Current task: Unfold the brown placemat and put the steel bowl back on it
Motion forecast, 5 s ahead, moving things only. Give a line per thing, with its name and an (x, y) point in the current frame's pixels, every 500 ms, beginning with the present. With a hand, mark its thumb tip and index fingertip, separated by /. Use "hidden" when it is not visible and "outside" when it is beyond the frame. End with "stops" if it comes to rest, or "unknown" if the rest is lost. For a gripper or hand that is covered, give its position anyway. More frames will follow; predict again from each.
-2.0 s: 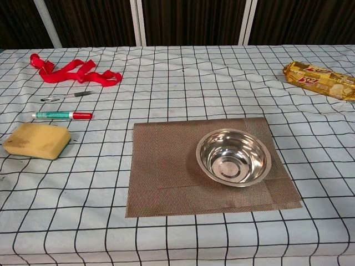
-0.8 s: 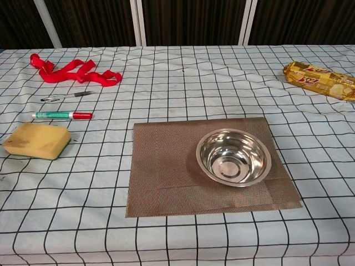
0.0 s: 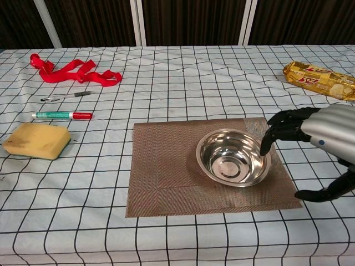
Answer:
steel bowl: (234, 157) (234, 157) (239, 156) (251, 129) (308, 88) (345, 99) (351, 112) (353, 114) stops
right robot hand: (296, 194)/(263, 154) (265, 193)/(246, 167) (249, 185)/(246, 176) (262, 149)/(260, 138) (317, 103)/(317, 92) outside outside outside (337, 152)/(311, 113) (289, 191)/(256, 151) (279, 199)/(245, 160)

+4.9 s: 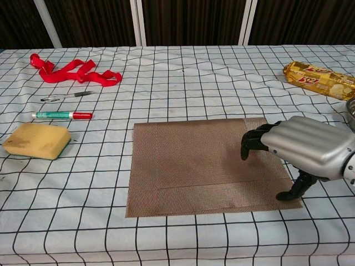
brown placemat: (207, 167) (207, 167) (207, 167) (206, 166) (203, 164) (203, 163) (204, 165) (201, 167) (200, 170) (207, 155) (200, 134)
right robot hand: (278, 197)/(244, 158) (284, 205)/(249, 166) (283, 206)/(251, 169) (276, 195)/(252, 173) (275, 186)/(254, 166) (279, 176)/(259, 160) (274, 173)/(266, 167) (264, 176)/(261, 173) (252, 156)/(248, 147) (222, 88)/(230, 75) (232, 54)/(239, 43)

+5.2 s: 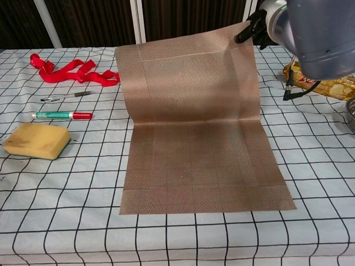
brown placemat: (197, 126) (199, 136) (199, 146) stops
left robot hand: outside outside outside outside outside outside (81, 185)/(143, 124) (106, 208)/(169, 156) (116, 216)/(178, 165) (121, 216)/(180, 171) (137, 203)/(174, 175)
right robot hand: (236, 40)/(243, 30) (222, 50)/(237, 29) (225, 60)/(241, 19) (248, 61)/(254, 7) outside outside outside outside outside outside outside

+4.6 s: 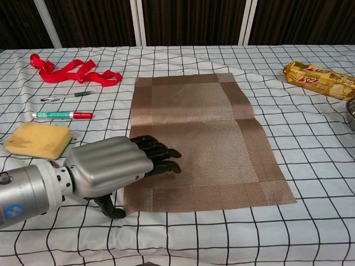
brown placemat: (199, 146) (201, 143) (201, 142) (201, 141) (199, 144) (195, 156) (174, 165) (153, 153) (146, 136) (137, 120) (124, 121)
left robot hand: (124, 214)/(180, 172) (141, 200)/(172, 175) (150, 188)/(165, 176) (151, 178)/(157, 172) (148, 175)/(152, 171) (131, 186)/(138, 182) (86, 173)/(93, 170) (70, 115)/(75, 113) (77, 69)/(82, 67) (73, 49)/(82, 46) (62, 52)/(83, 34)

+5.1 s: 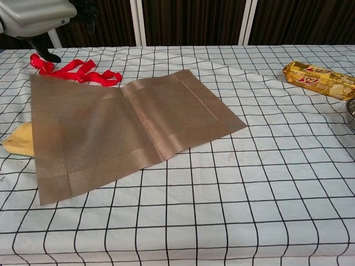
brown placemat: (124, 129) (127, 133) stops
right robot hand: outside outside outside (300, 75)/(260, 3) (275, 96)/(233, 37) (252, 112)/(211, 66) (245, 121)/(206, 80) (240, 129)/(201, 90) (236, 135)/(198, 99) (234, 135)/(199, 99) (219, 130)/(192, 104)

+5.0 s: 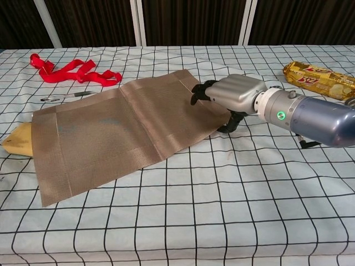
brown placemat: (126, 134) (126, 133) (129, 134) (151, 142) (179, 153) (187, 159) (186, 161) (188, 164) stops
right robot hand: (219, 130)/(192, 104) (217, 126)/(207, 112) (219, 124)/(219, 118) (245, 131)/(245, 124) (277, 151)/(278, 143) (284, 174)/(287, 166) (282, 188)/(286, 180) (284, 198)/(274, 175) (299, 188)/(268, 136) (329, 152)/(307, 107) outside

